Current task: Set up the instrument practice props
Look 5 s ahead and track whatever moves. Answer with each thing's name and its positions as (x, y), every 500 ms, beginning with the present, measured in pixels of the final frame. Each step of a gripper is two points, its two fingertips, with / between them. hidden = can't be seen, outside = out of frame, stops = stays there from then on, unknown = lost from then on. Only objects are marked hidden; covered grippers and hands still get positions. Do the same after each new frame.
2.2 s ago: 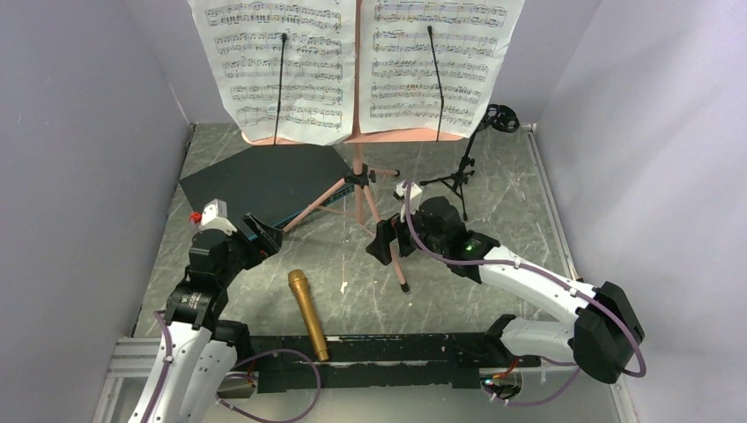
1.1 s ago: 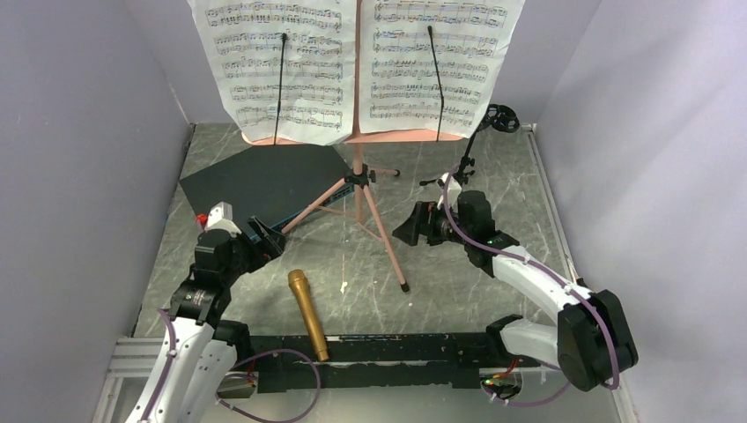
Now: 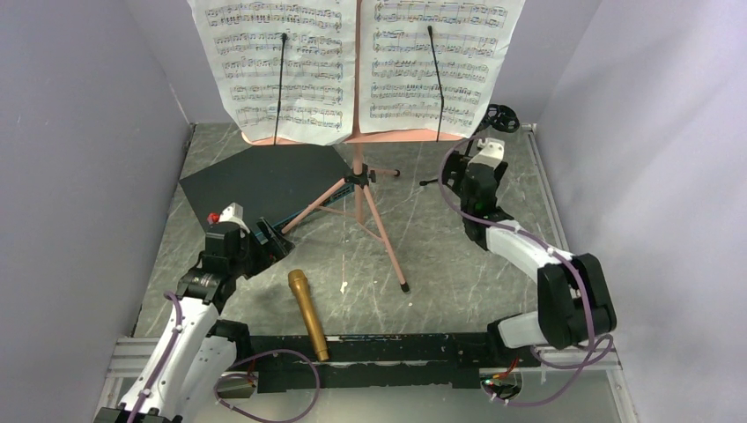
black tripod microphone stand: (469, 159) (469, 159) (468, 159) (466, 163) (459, 178) (454, 195) (455, 205) stops
robot's left gripper: (268, 260)/(292, 245) (268, 258)/(292, 244) (268, 258)/(292, 244) (270, 259)/(293, 245) (272, 259)/(295, 245) (273, 256)/(296, 243) (280, 260)/(302, 248) (283, 270)/(304, 254) (284, 294)/(311, 278) (290, 300)/(311, 291) (295, 291)/(309, 285)
robot's right gripper: (450, 164)/(481, 171) (456, 147)/(479, 151) (462, 145)/(472, 146) (463, 151)/(467, 151) (459, 165)/(463, 165) (453, 189)/(457, 189) (453, 199)/(457, 199) (432, 217)/(461, 216) (429, 221)/(459, 221) (426, 229)/(455, 230) (425, 233)/(453, 232)

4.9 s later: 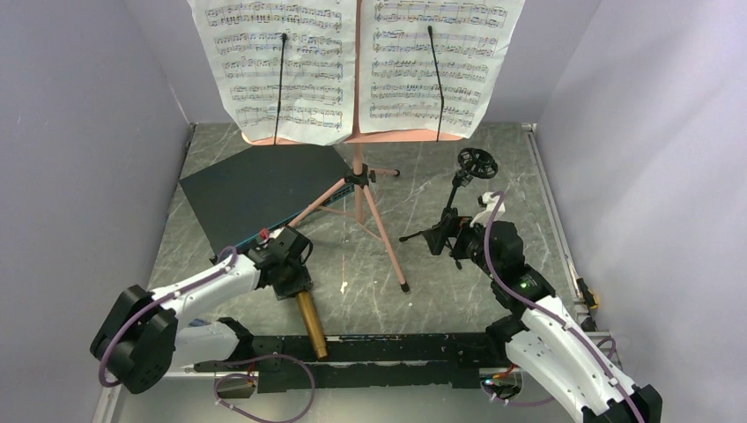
gold microphone: (308, 312) (322, 289) (346, 274) (366, 274) (370, 277) (370, 275) (372, 267) (383, 252) (407, 234) (432, 216) (448, 197)
robot's left gripper: (295, 293)/(308, 288) (311, 267)/(323, 264) (347, 248)/(352, 255) (376, 253)/(378, 262) (378, 252)/(379, 263) (376, 249)/(378, 259) (373, 243)/(379, 264) (351, 233)/(364, 252) (329, 238)/(350, 251) (321, 243)/(346, 253) (299, 238)/(322, 236)
robot's right gripper: (425, 232)/(453, 231) (416, 242)/(441, 236) (404, 258)/(421, 245) (388, 275)/(396, 258) (369, 285)/(371, 269) (359, 274)/(359, 267) (360, 272)/(362, 264) (370, 252)/(375, 245) (397, 234)/(404, 228) (420, 215)/(427, 209) (438, 197)/(444, 192)

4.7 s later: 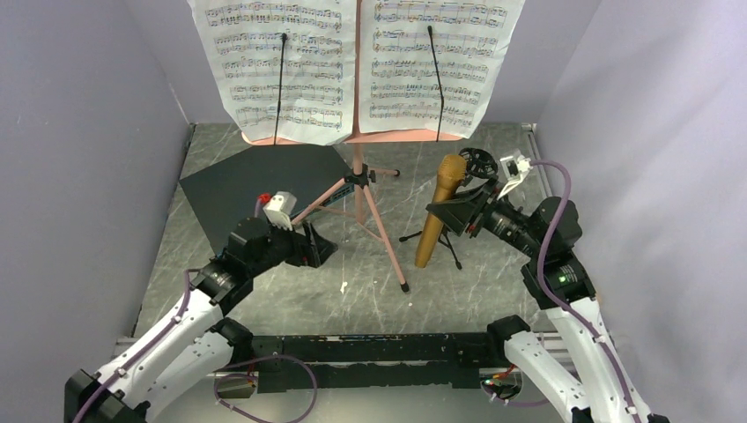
gold microphone: (440, 208) (456, 187) (472, 167) (489, 144) (508, 122) (523, 105) (529, 101) (522, 106) (512, 115) (498, 126) (485, 148)
robot's left gripper: (311, 240)/(336, 245) (295, 234)/(315, 230) (284, 229)/(301, 223) (280, 226)/(299, 222) (278, 229)/(299, 225) (257, 218)/(283, 212) (236, 208)/(268, 206) stops
robot's right gripper: (430, 202)/(436, 197) (445, 192)/(453, 189) (468, 171)/(478, 169) (480, 135)/(490, 135) (502, 109)/(509, 112) (517, 96)/(527, 99) (520, 94)/(531, 96) (514, 98)/(524, 99) (505, 108)/(514, 109) (489, 120)/(498, 121) (475, 142)/(484, 141)

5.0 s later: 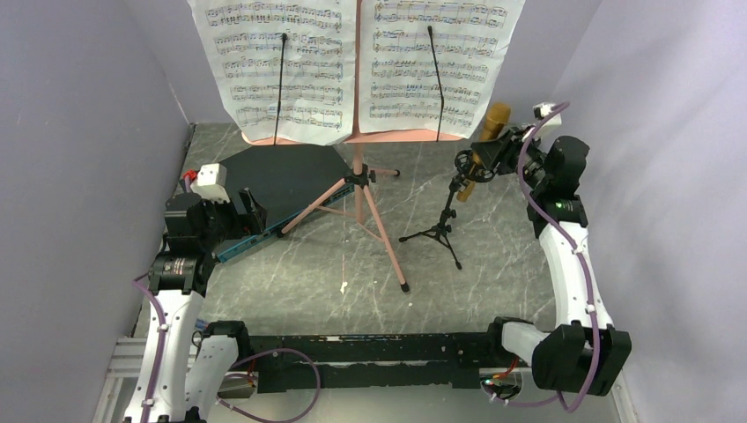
gold microphone: (483, 150) (480, 157) (476, 165) (474, 170) stops
robot's left gripper: (234, 213)/(266, 210) (234, 213)/(266, 210) (234, 213)/(266, 210) (235, 214)/(267, 210) (251, 220)/(276, 208) (255, 211)/(279, 199) (242, 212)/(266, 201) (231, 221)/(254, 206) (219, 228)/(246, 213) (222, 221)/(253, 214) (227, 206)/(257, 201)
robot's right gripper: (474, 144)/(483, 143) (471, 151)/(482, 150) (465, 150)/(494, 148) (470, 142)/(500, 140) (481, 117)/(512, 121) (507, 119)/(535, 136) (519, 167)/(543, 190) (520, 201)/(545, 224) (494, 210)/(525, 223) (488, 207)/(520, 218) (486, 201)/(517, 212)

